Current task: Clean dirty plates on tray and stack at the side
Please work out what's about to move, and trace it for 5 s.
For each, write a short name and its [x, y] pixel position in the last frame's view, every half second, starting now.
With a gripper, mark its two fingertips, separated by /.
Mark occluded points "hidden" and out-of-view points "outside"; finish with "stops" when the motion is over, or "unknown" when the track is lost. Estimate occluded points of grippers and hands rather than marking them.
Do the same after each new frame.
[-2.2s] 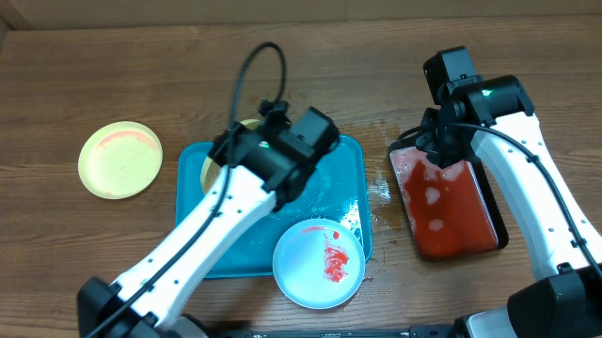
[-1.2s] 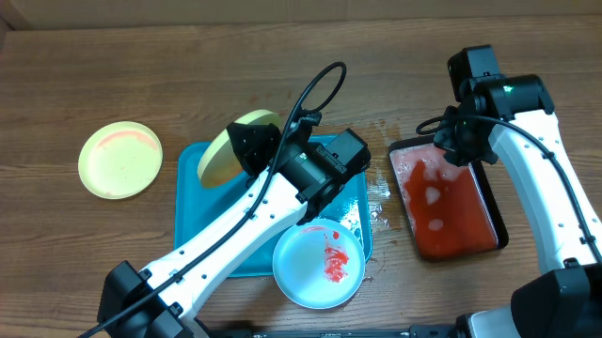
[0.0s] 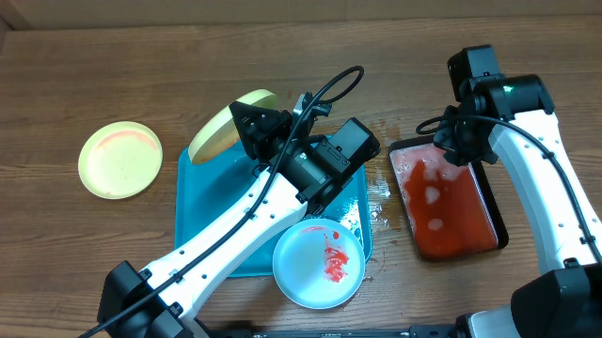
yellow plate: [232, 127] [234, 127] [234, 127] [256, 158] [251, 155] [172, 139] [127, 154] [117, 152] [118, 157] stops
robot's left gripper: [233, 107]/[233, 107] [234, 107]/[234, 107] [234, 107]/[234, 107] [245, 138]/[245, 138] [209, 154]/[210, 154] [124, 148]/[125, 148] [100, 194]/[100, 194] [101, 186]/[101, 186] [97, 205]/[101, 182] [108, 203]/[119, 163] [178, 154]/[214, 133]
robot's right gripper: [460, 148]/[460, 148] [460, 148]/[460, 148] [460, 148]/[460, 148] [460, 148]/[460, 148] [459, 147]/[459, 147] [457, 148]/[457, 148] [456, 148]/[456, 148] [457, 152]/[457, 153] [457, 153]/[457, 153] [458, 154]/[458, 154] [454, 165]/[454, 165]

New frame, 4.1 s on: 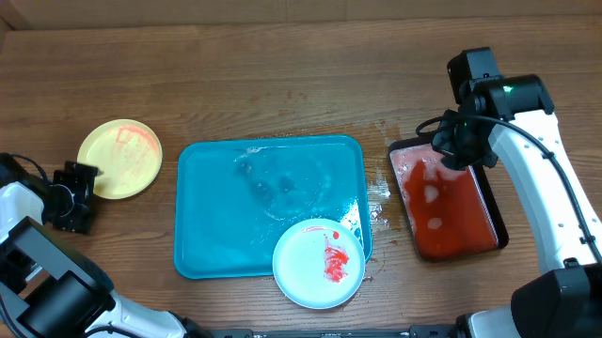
light blue plate: [319, 263] [319, 263] [319, 263] [319, 263] [319, 263] [319, 263] [319, 263] [320, 263] [324, 262] [315, 243] [299, 223]
pink and green sponge: hidden hidden hidden [426, 226] [432, 225] [437, 222] [440, 212] stops
robot's left gripper: [96, 213]/[102, 174] [115, 191]/[130, 152] [197, 160]/[233, 145] [224, 175]/[264, 170] [231, 182]/[259, 178] [247, 204]/[272, 206] [254, 252]/[281, 250] [264, 260]/[300, 253] [282, 253]/[284, 253] [276, 248]/[276, 248] [248, 234]/[261, 229]
robot's right gripper: [457, 153]/[458, 153] [458, 154]/[458, 154] [448, 176]/[448, 176] [430, 221]/[431, 221] [440, 219]/[440, 219] [443, 212]/[443, 212] [445, 203]/[446, 204] stops

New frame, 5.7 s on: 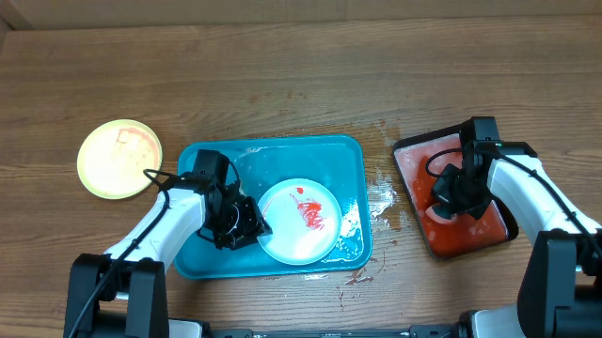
light blue plate: [299, 222] [298, 222] [297, 222] [300, 222] [302, 211] [292, 218] [284, 208] stops
pink and green sponge: [441, 212] [441, 212] [442, 212] [442, 214] [442, 214] [441, 209] [440, 201] [439, 201] [438, 203] [454, 195] [469, 193]
robot's left gripper: [258, 239]/[270, 232] [254, 234]/[263, 228] [254, 226]/[281, 209] [259, 225]/[276, 216] [266, 226]/[266, 226] [248, 228]/[249, 228] [242, 201]/[243, 201] stops
robot's right gripper: [446, 204]/[446, 204] [446, 204]/[446, 204] [446, 204]/[446, 204] [446, 206]/[446, 206] [447, 207]/[447, 207] [446, 201]/[446, 201] [444, 192]/[445, 192] [442, 191]/[442, 191] [440, 196]/[440, 196] [457, 159]/[457, 159] [476, 188]/[476, 189]

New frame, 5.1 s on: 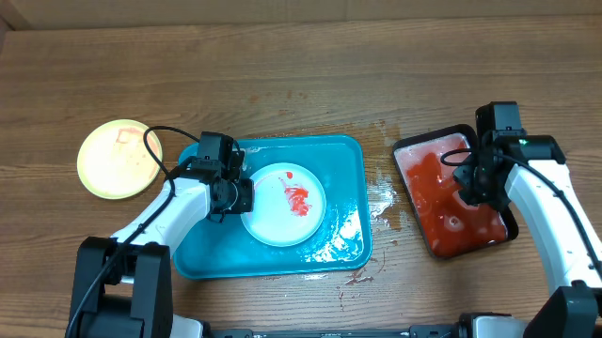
light blue plate: [283, 205] [283, 205] [289, 203] [296, 209] [297, 211] [298, 211] [296, 212] [296, 208] [302, 207] stops
pink and green sponge: [470, 195] [402, 164] [293, 187] [285, 191] [294, 201] [313, 204] [292, 214] [298, 198] [317, 194] [298, 209] [301, 226]
robot's left gripper: [242, 201]/[243, 201] [243, 201]/[243, 201] [251, 198]/[252, 198] [259, 202]/[259, 202] stops
robot's right gripper: [477, 189]/[477, 189] [394, 167]/[394, 167] [291, 189]/[291, 189] [284, 193]/[284, 193] [285, 209]/[285, 210] [311, 196]/[311, 196] [293, 209]/[294, 209] [288, 193]/[288, 193] [328, 191]/[328, 191] [278, 221]/[278, 221] [301, 227]/[301, 227]

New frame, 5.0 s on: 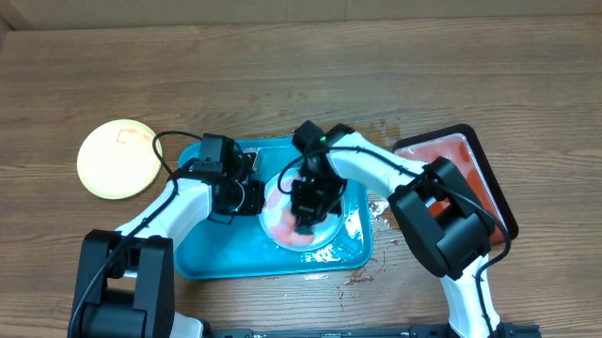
light blue plate: [302, 209] [304, 205] [297, 206] [297, 206] [301, 196] [300, 203] [298, 209] [300, 213] [306, 214] stops
pink and green sponge: [301, 226] [334, 203] [318, 207] [290, 226] [323, 215] [314, 209] [306, 203] [309, 200] [328, 199] [325, 196] [313, 214]
robot's right gripper: [301, 227]/[301, 227] [338, 194]/[339, 194] [312, 204]/[312, 204] [289, 224]/[289, 224] [327, 206]/[327, 206] [324, 174]/[325, 174] [292, 174]/[292, 174] [308, 209]/[308, 209] [333, 193]/[333, 193] [318, 192]/[318, 192] [316, 214]/[316, 214]

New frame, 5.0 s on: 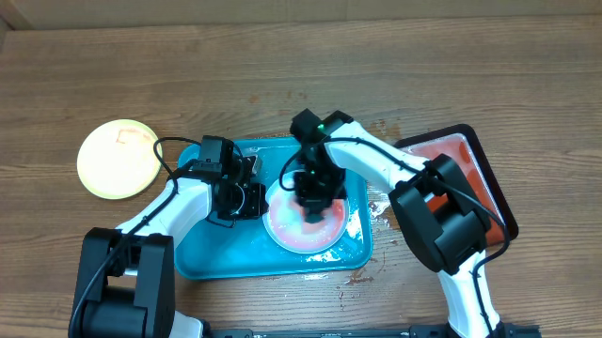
light blue plate: [306, 211] [306, 207] [305, 209] [302, 184] [296, 167] [284, 163] [275, 159] [261, 148] [247, 138] [235, 129] [232, 127]
pink and green sponge: [313, 214] [336, 206] [356, 173] [411, 179] [442, 184] [438, 188] stops
robot's left gripper: [266, 209]/[266, 209] [266, 209]/[266, 209] [265, 209]/[265, 209] [259, 184]/[259, 184] [254, 161]/[254, 161] [244, 159]/[244, 159] [235, 152]/[235, 152] [225, 138]/[226, 138] [221, 124]/[222, 124] [220, 112]/[220, 112] [218, 110]/[218, 110]
robot's right gripper: [316, 214]/[316, 214] [338, 198]/[338, 198] [360, 161]/[360, 161] [450, 146]/[451, 146] [441, 196]/[441, 196] [439, 193]/[439, 194] [437, 181]/[444, 183] [427, 168]/[465, 182] [425, 167]/[467, 183] [424, 162]/[465, 179] [424, 162]/[465, 178]

